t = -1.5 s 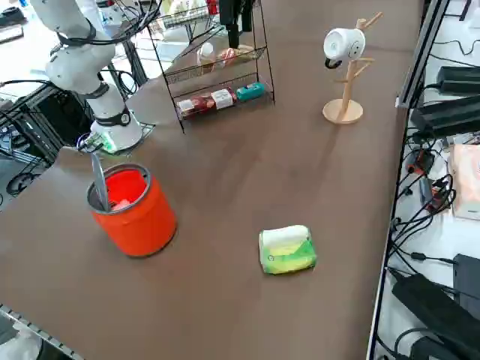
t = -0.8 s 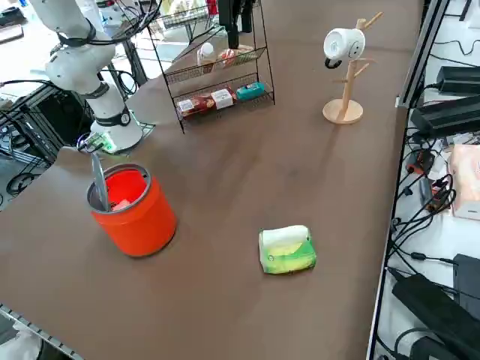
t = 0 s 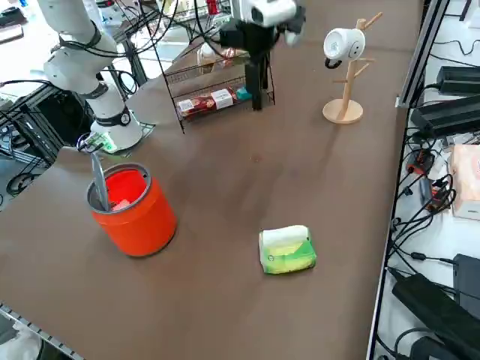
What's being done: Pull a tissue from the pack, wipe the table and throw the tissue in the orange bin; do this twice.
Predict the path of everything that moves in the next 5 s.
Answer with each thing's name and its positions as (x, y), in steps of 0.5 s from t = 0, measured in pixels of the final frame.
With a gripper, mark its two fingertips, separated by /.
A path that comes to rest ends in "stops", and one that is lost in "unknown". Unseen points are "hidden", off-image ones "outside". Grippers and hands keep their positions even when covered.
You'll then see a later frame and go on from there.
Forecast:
white paper tissue: (284, 237) (284, 237) (284, 237) (284, 237) (285, 236) (285, 236) (285, 236) (285, 236) (284, 236) (283, 230) (282, 224)
gripper: (257, 108)/(264, 88) (275, 170)/(270, 147) (288, 223)/(277, 199) (294, 243)/(283, 221) (293, 246)/(284, 228) (291, 242)/(287, 233) (289, 239)/(287, 235) (288, 238)/(286, 235) (286, 237)/(285, 236) (285, 233)/(285, 232) (282, 211)/(282, 211)

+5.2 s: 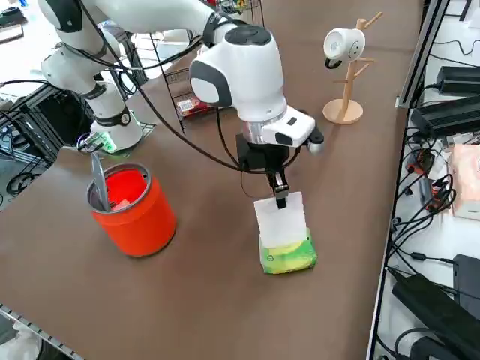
white paper tissue: (281, 220) (277, 214) (273, 210) (269, 207) (265, 204) (261, 199) (260, 183) (258, 168) (254, 151) (248, 136) (250, 130)
gripper: (280, 203)/(280, 203) (274, 191)/(274, 191) (267, 186)/(267, 186) (259, 178)/(259, 177) (257, 175)/(256, 175) (249, 164)/(249, 163) (246, 156)/(246, 155) (251, 138)/(251, 138) (254, 114)/(254, 113) (250, 104)/(250, 104) (252, 99)/(252, 98)

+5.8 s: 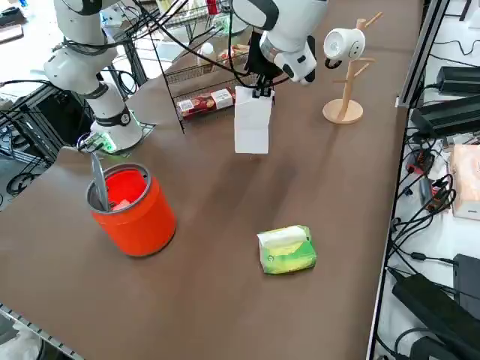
white paper tissue: (253, 120) (253, 125) (254, 130) (254, 133) (253, 136) (252, 136) (252, 138) (252, 142) (252, 145) (252, 147) (252, 150)
gripper: (256, 93)/(256, 93) (257, 98)/(257, 97) (257, 106)/(257, 106) (256, 112)/(256, 111) (256, 111)/(256, 111) (255, 112)/(255, 111) (255, 113)/(256, 113) (255, 119)/(255, 119) (254, 135)/(254, 135) (255, 136)/(255, 136) (252, 139)/(252, 138)

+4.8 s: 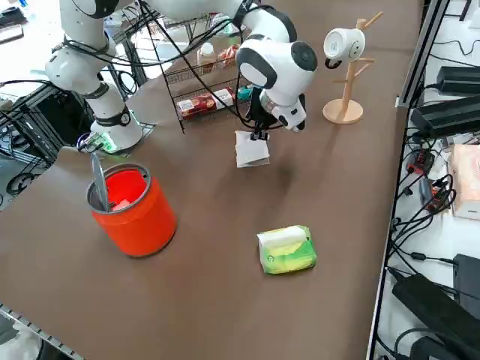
white paper tissue: (252, 148) (251, 151) (252, 154) stops
gripper: (253, 136)/(253, 136) (251, 140)/(251, 139) (254, 149)/(254, 149) (258, 159)/(258, 158) (256, 158)/(256, 157) (255, 152)/(255, 151) (253, 161)/(252, 152) (255, 159)/(254, 146) (254, 162)/(252, 150) (254, 165)/(252, 153) (253, 161)/(252, 153)

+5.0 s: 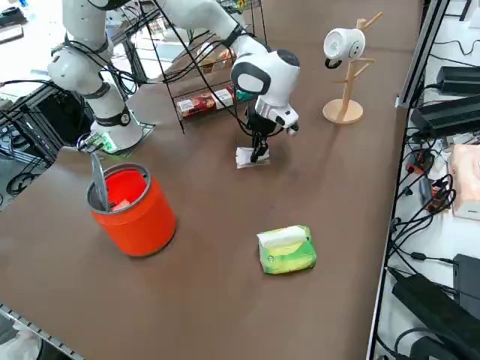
white paper tissue: (253, 157) (253, 157) (253, 159) (248, 160) (242, 160) (230, 159) (201, 155) (171, 151) (152, 155) (137, 161) (121, 166)
gripper: (253, 161)/(252, 153) (253, 160)/(253, 156) (253, 160)/(253, 160) (250, 167)/(250, 167) (246, 166)/(246, 165) (233, 158)/(233, 158) (210, 155)/(210, 154) (174, 147)/(174, 147) (128, 155)/(128, 155) (111, 163)/(111, 163) (119, 167)/(119, 166)

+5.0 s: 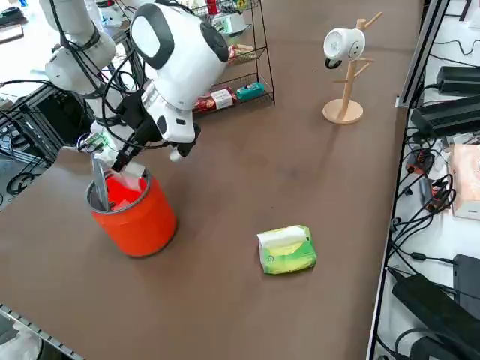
gripper: (119, 167)/(119, 166) (125, 178)/(127, 176) (122, 186)/(133, 169) (128, 185)/(143, 165) (199, 183)/(204, 165) (262, 211)/(255, 195) (284, 235)/(274, 218) (287, 243)/(280, 228) (284, 245)/(280, 236) (284, 240)/(284, 240) (285, 234)/(284, 233)

